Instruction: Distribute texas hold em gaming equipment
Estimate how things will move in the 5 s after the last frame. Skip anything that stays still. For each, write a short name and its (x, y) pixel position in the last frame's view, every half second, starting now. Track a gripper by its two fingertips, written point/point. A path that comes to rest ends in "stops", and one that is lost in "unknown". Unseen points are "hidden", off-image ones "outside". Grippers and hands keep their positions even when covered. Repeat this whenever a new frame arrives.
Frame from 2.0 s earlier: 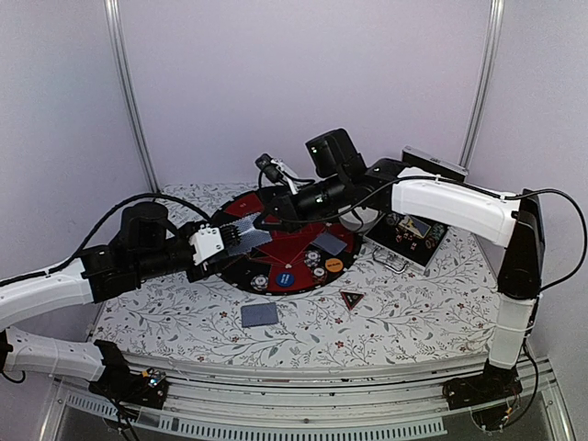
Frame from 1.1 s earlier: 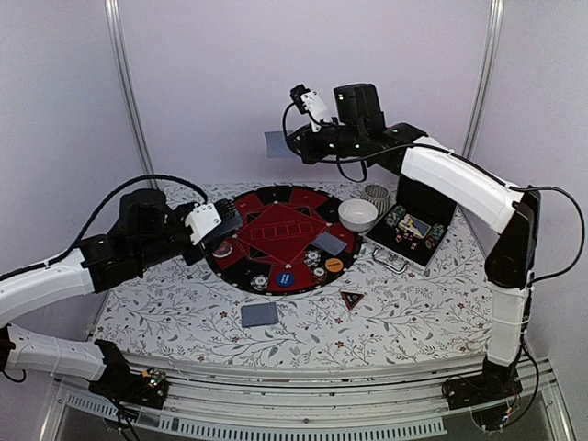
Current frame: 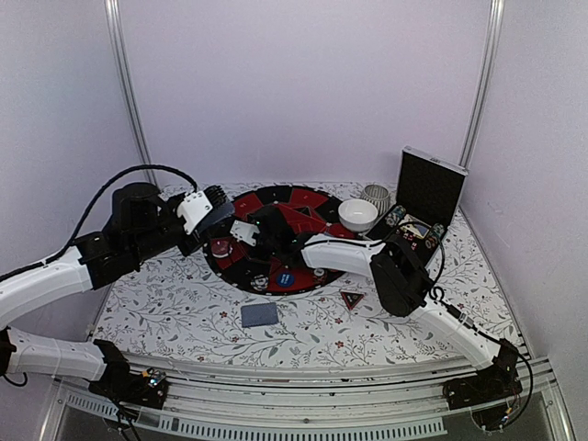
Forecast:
blue-backed card deck: (214, 215) (213, 214) (213, 213) (211, 212) (210, 212) (206, 210) (204, 209) (204, 209) (203, 209) (206, 217) (214, 231)
red number playing card: (214, 214) (213, 213) (213, 213) (211, 211) (210, 211) (206, 209) (204, 209) (204, 209) (203, 208) (206, 216) (215, 229)
left gripper: (222, 194)/(223, 212) (220, 192)/(222, 211) (220, 191)/(222, 211) (219, 190)/(220, 209) (218, 190)/(219, 209) (213, 188)/(215, 207) (211, 188)/(213, 207) (210, 187)/(213, 207) (209, 188)/(211, 206) (209, 203)/(212, 217) (216, 223)/(218, 235)
right gripper: (249, 250)/(251, 253) (247, 248)/(249, 251) (246, 246)/(247, 250) (244, 244)/(246, 248) (243, 243)/(245, 247) (241, 242)/(243, 248) (241, 248)/(242, 255) (240, 247)/(242, 255) (233, 240)/(245, 257) (250, 196)/(260, 215) (232, 202)/(258, 216)

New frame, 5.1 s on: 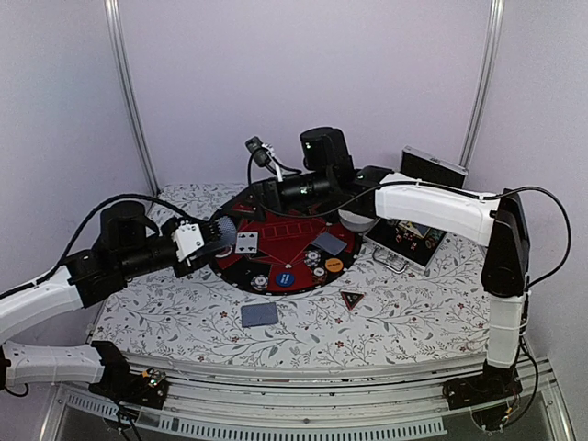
blue-backed card deck: (217, 235) (219, 237) (219, 238) (219, 239) (219, 239) (218, 238) (218, 238) (217, 237) (215, 235) (211, 227) (206, 221)
red number playing card: (218, 233) (220, 236) (220, 236) (221, 237) (222, 236) (223, 234) (224, 233) (224, 232) (246, 190) (277, 176) hidden
court playing card: hidden hidden hidden hidden hidden hidden hidden hidden (215, 232) (211, 225) (206, 219)
left gripper: (219, 230)/(220, 241) (221, 232)/(222, 243) (221, 232)/(222, 244) (221, 232)/(222, 244) (220, 232)/(222, 244) (220, 232)/(221, 243) (220, 231)/(221, 243) (220, 230)/(220, 243) (219, 227)/(220, 240) (217, 218)/(217, 231) (212, 212)/(213, 225)
right gripper: (223, 209)/(255, 220) (216, 226)/(235, 238) (219, 227)/(230, 238) (224, 227)/(229, 234) (227, 227)/(229, 231) (227, 224)/(229, 228) (231, 221)/(232, 225) (233, 216)/(235, 220) (258, 175)/(260, 179) (281, 174)/(282, 178) (268, 233)/(270, 236)

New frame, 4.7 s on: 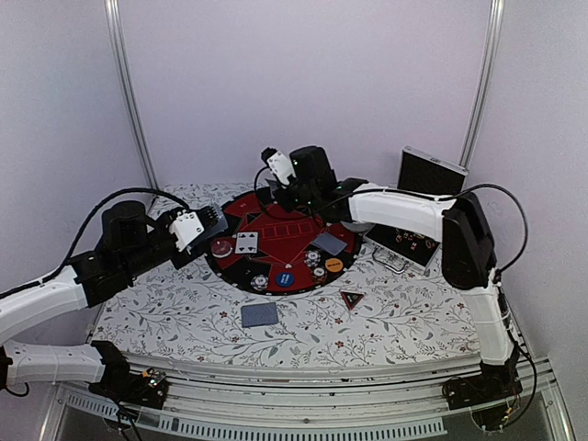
red number playing card: (276, 188) hidden hidden hidden hidden hidden hidden hidden (266, 241) stops
right gripper: (275, 193)/(277, 197) (265, 254)/(267, 257) (259, 254)/(261, 257) (254, 254)/(256, 258) (250, 255)/(253, 258) (248, 255)/(251, 258) (247, 253)/(252, 258) (246, 247)/(255, 258) (262, 222)/(274, 235) (273, 229)/(279, 239) (274, 239)/(277, 248)

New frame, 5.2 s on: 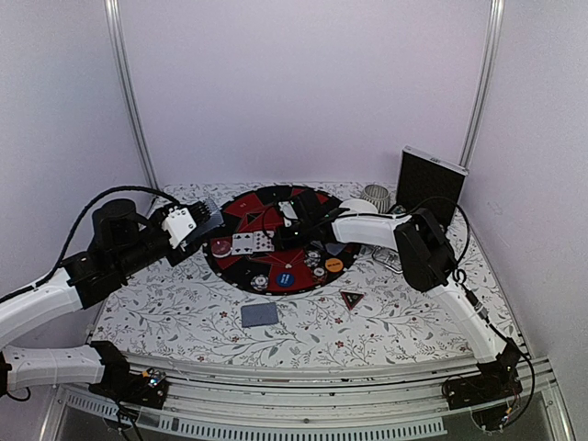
court playing card: (203, 217) (204, 218) (206, 220) (207, 223) (208, 225) (212, 222) (217, 215) (222, 208) (244, 198) (285, 186) hidden
right gripper: (272, 239)/(276, 248) (254, 229)/(266, 239) (219, 209)/(248, 222) (210, 218)/(232, 227) (208, 220)/(221, 228) (216, 214)/(219, 219) (223, 203)/(226, 207) (230, 192)/(233, 195) (251, 186)/(253, 190) (285, 190)/(288, 194) (284, 239)/(288, 241)

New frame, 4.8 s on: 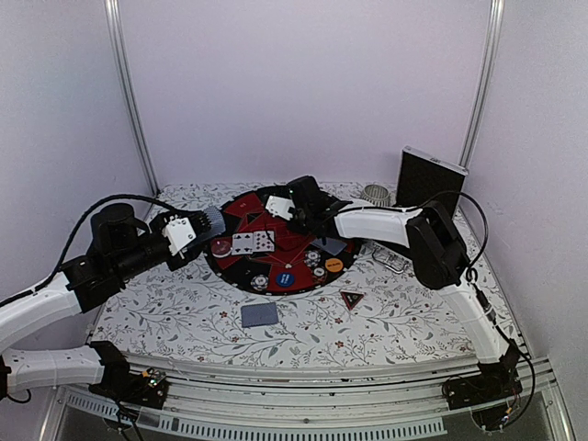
right gripper: (288, 225)/(291, 228) (280, 256)/(284, 258) (280, 260)/(284, 262) (280, 258)/(284, 259) (279, 256)/(284, 258) (279, 256)/(285, 258) (277, 255)/(287, 259) (272, 251)/(287, 261) (250, 215)/(276, 230) (232, 200)/(267, 214) (273, 240)/(299, 254)

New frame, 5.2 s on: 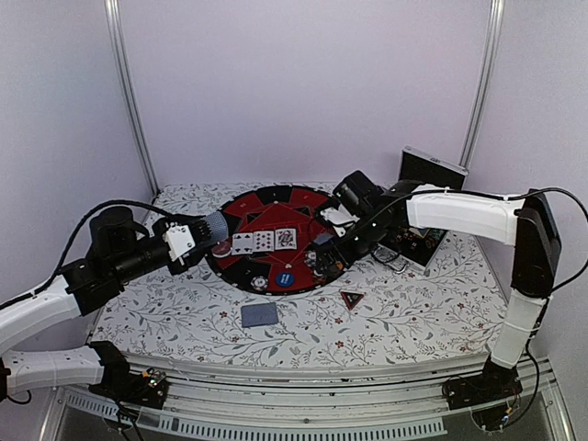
right gripper: (313, 265)/(329, 280) (335, 302)/(353, 304) (340, 312)/(357, 307) (346, 313)/(361, 307) (346, 314)/(359, 309) (338, 307)/(351, 304) (303, 281)/(317, 286) (255, 264)/(266, 271) (252, 262)/(264, 272) stops

